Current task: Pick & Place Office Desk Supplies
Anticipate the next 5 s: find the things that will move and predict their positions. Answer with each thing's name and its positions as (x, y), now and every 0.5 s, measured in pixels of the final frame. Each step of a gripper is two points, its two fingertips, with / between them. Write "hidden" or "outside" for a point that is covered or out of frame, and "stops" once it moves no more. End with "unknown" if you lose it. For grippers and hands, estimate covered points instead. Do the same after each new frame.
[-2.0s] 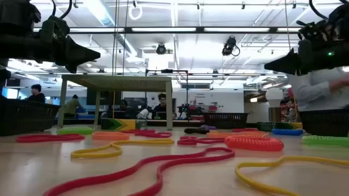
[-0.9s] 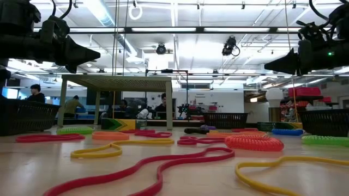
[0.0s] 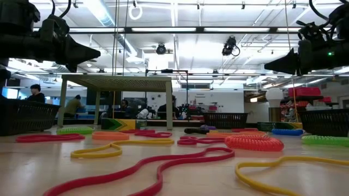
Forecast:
black plastic basket: (22, 117) (22, 117) (22, 117) (22, 117) (22, 117) (22, 117) (21, 117) (19, 117) (51, 95) (101, 45) (113, 52)
robot's left gripper: (100, 54)/(100, 54) (99, 34)/(99, 33) (92, 12)/(92, 11) (108, 24)/(108, 23) (99, 43)/(99, 43) (52, 79)/(53, 78) (32, 105)/(46, 102) (26, 112)/(32, 112) (60, 74)/(60, 73) (106, 19)/(106, 19) (114, 42)/(114, 42)

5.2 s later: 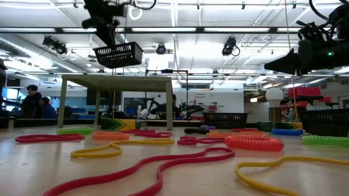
black plastic basket: (118, 55) (113, 69) (111, 74) stops
robot's left gripper: (115, 51)/(115, 51) (109, 67)/(109, 67) (107, 71)/(107, 71) (107, 71)/(106, 72) (108, 71)/(106, 71) (106, 60)/(105, 61) (116, 31)/(116, 31) (160, 23)/(160, 23) (183, 39)/(183, 38) (161, 56)/(161, 56) (151, 62)/(151, 62)
robot's right gripper: (264, 68)/(264, 68) (264, 67)/(264, 68) (264, 67)/(264, 68) (264, 67)/(264, 68) (264, 68)/(264, 68) (264, 67)/(264, 68) (264, 68)/(264, 68) (264, 67)/(264, 68) (264, 67)/(264, 68) (271, 71)/(272, 71) (269, 67)/(270, 68)

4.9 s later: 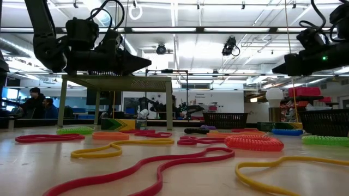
black plastic basket: (225, 120) (225, 120) (225, 120) (225, 120) (225, 120) (221, 105) (192, 81) (164, 68) (158, 71) (155, 72) (153, 75)
robot's left gripper: (151, 62)/(151, 62) (143, 63)/(143, 63) (136, 62)/(136, 62) (136, 62)/(136, 62) (138, 60)/(138, 60) (138, 60)/(138, 60) (139, 59)/(139, 59) stops
robot's right gripper: (272, 70)/(273, 70) (268, 34)/(269, 34) (236, 50)/(236, 50) (223, 94)/(225, 94) (227, 116)/(228, 113) (227, 109)/(227, 109) (190, 55)/(190, 55) (167, 69)/(167, 69) (160, 68)/(160, 67) (159, 69)/(159, 68) (156, 67)/(157, 66)

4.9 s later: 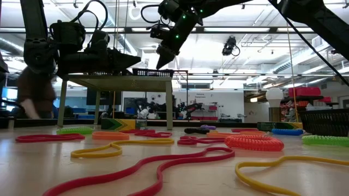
robot's right gripper: (157, 68)/(158, 67) (170, 58)/(171, 56) (178, 78)/(178, 78) (172, 77)/(172, 77) (175, 75)/(176, 75) (171, 74)/(172, 74) (178, 69)/(178, 69) (162, 59)/(163, 59) (190, 76)/(190, 76) (241, 68)/(241, 68) (286, 74)/(288, 74)

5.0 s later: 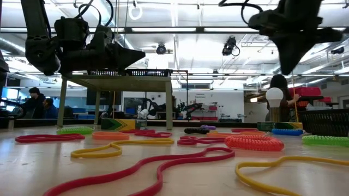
black plastic basket: (330, 123) (330, 123) (330, 123) (330, 123) (330, 123) (330, 123) (330, 123) (310, 114) (277, 100) (243, 85) (207, 93)
robot's right gripper: (286, 74)/(288, 74) (318, 74)/(320, 74) (318, 76)/(325, 75) (312, 81)/(328, 79) (316, 92)/(331, 87) (304, 94)/(317, 90) (313, 111)/(327, 107) (323, 122)/(327, 121) (305, 92)/(306, 91) (240, 80)/(241, 80) (179, 99)/(179, 99)

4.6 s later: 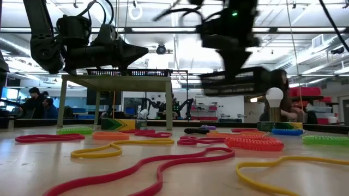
black plastic basket: (236, 82) (200, 95) (163, 108) (148, 114) (146, 116) (145, 118) stops
robot's left gripper: (148, 50)/(148, 50) (148, 50)/(148, 50) (148, 50)/(148, 50) (148, 48)/(148, 48) (147, 43)/(147, 43) (163, 44)/(163, 44) (159, 75)/(159, 75) (150, 71)/(150, 71) (151, 85)/(151, 84) (151, 102)/(153, 104) (153, 96)/(155, 98)
robot's right gripper: (226, 83)/(226, 83) (175, 102)/(175, 102) (156, 109)/(156, 108) (151, 95)/(154, 93) (188, 72)/(188, 72) (205, 65)/(205, 65) (218, 77)/(218, 77) (221, 79)/(221, 79) (222, 79)/(222, 79) (221, 79)/(222, 79) (220, 76)/(221, 76)

